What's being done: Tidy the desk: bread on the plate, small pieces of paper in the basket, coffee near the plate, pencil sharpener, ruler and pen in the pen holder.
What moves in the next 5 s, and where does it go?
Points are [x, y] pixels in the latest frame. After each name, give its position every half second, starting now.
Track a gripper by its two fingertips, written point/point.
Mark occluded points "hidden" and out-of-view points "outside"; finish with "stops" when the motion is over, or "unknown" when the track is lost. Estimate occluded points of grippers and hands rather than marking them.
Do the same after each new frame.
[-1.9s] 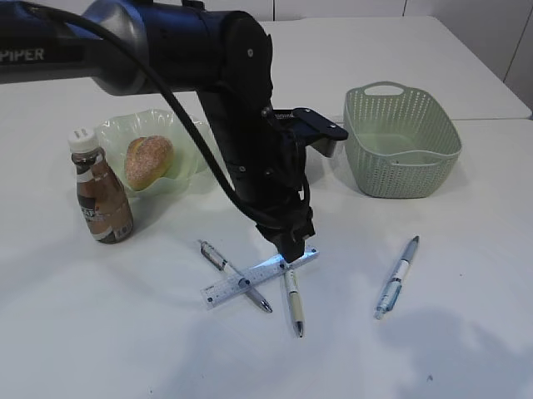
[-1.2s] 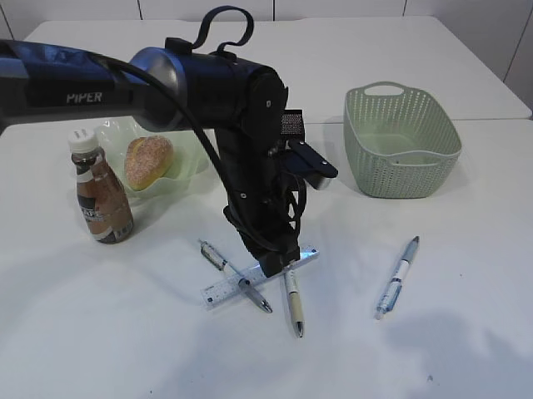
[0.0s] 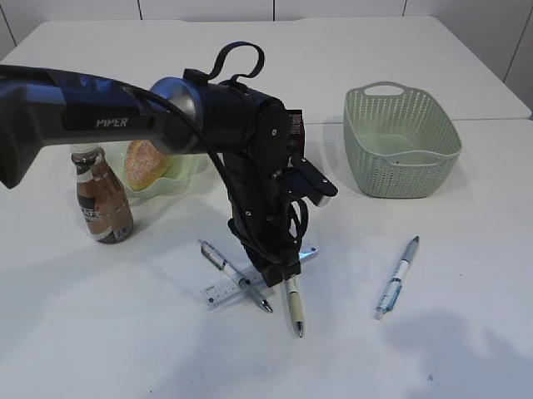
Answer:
clear plastic ruler: [261, 275] [261, 275] [260, 270] [278, 226] [337, 112] [319, 74] [308, 42] [296, 24] [288, 36] [282, 50] [291, 62]
robot's left gripper: [272, 254]/[287, 275] [272, 257]/[286, 278] [275, 260]/[284, 274] [294, 211]/[304, 224] [351, 99]/[367, 108] [333, 48]/[350, 50] [331, 33]/[345, 32] [316, 5]/[326, 6] [305, 39]/[313, 42] [292, 40]/[301, 46] [313, 58]/[323, 65]

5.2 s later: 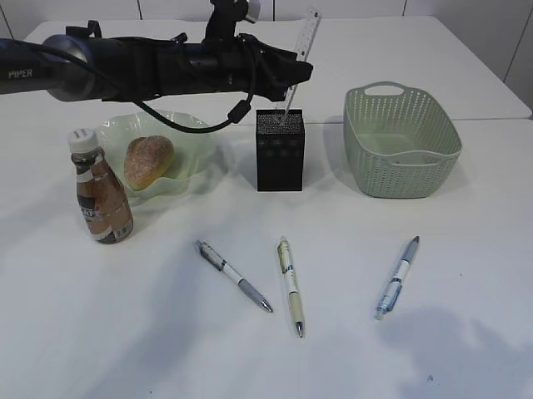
clear plastic ruler: [297, 68] [293, 70] [292, 75] [292, 81] [293, 106] [294, 127] [296, 133] stops
robot's left gripper: [310, 60]/[320, 67] [306, 60]/[315, 67] [304, 61]/[314, 68] [304, 71]/[314, 77] [309, 73]/[319, 80] [306, 72]/[323, 83] [304, 38]/[322, 51] [293, 59]/[304, 74] [241, 110]/[253, 120] [200, 118]/[222, 121] [187, 64]/[207, 66]

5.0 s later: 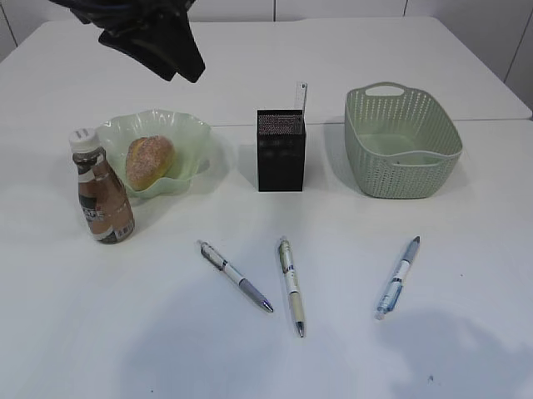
robot's left gripper: [187, 65]/[207, 66] [127, 121]/[150, 128] [38, 184]/[63, 194] outside/[10, 254] outside outside outside/[14, 222] [2, 196]/[28, 205] outside/[21, 198] outside outside
robot's right gripper: outside [525, 258]/outside [448, 238]/[494, 226] [401, 249]/[444, 239] [339, 237]/[375, 230] [289, 252]/[323, 243] [271, 247]/[304, 240] [257, 248]/[289, 241] [231, 237]/[259, 222] [217, 242]/[245, 227] [210, 262]/[235, 245]

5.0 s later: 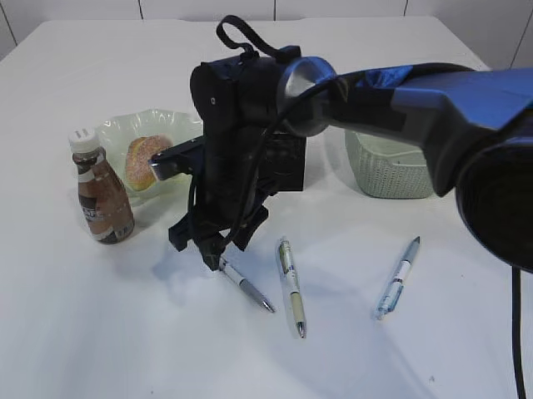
white pen with grey grip: [235, 276] [235, 276] [235, 276] [233, 273] [222, 253] [187, 184] [180, 125] [211, 59] [260, 11] [252, 50] [251, 42]
robot's right gripper: [210, 260]/[235, 244] [206, 255]/[231, 238] [207, 262]/[231, 245] [208, 265]/[229, 249] [199, 239]/[204, 236] [163, 153]/[168, 150] [160, 96]/[165, 94] [207, 22]/[212, 21] outside [244, 23]/[249, 22] [244, 14]/[249, 13]

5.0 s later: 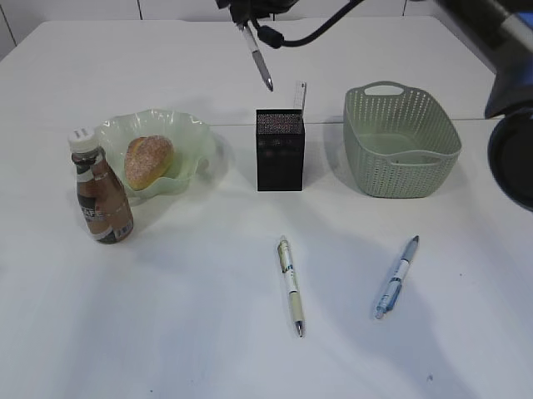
white pen with grey grip: [251, 42] [273, 25] [295, 8] [301, 20] [297, 52] [283, 56] [274, 63] [270, 86] [270, 98] [271, 118] [276, 152]
robot's left gripper: outside outside outside outside outside outside outside outside outside/[0, 149] stops
robot's right gripper: [244, 14]/[249, 13] outside outside outside [291, 26]/[296, 26] [285, 22]/[290, 21] [272, 44]/[277, 44] [266, 65]/[270, 64] [268, 77]/[273, 76] [262, 80]/[278, 77] [259, 53]/[275, 50]

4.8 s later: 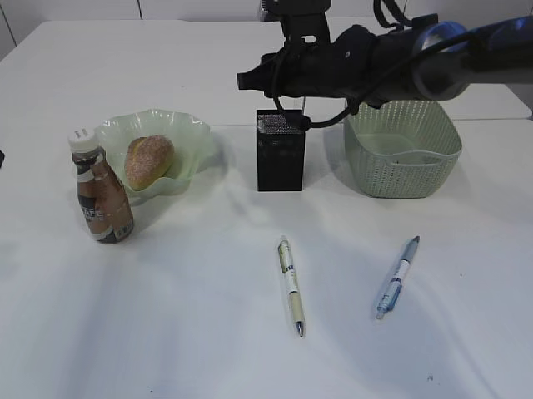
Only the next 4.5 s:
robot's left gripper: outside/[2, 146] outside/[4, 147] outside/[5, 156] outside/[8, 163] outside/[9, 166] outside/[9, 167] outside/[7, 173] stops
robot's right gripper: [260, 79]/[276, 76] [252, 28]/[270, 25] [252, 38]/[269, 33] [297, 112]/[314, 106] [309, 122]/[327, 117] [339, 139]/[359, 133] [317, 143]/[339, 137] [307, 179]/[341, 172] [293, 218]/[327, 213] [280, 230]/[313, 227]

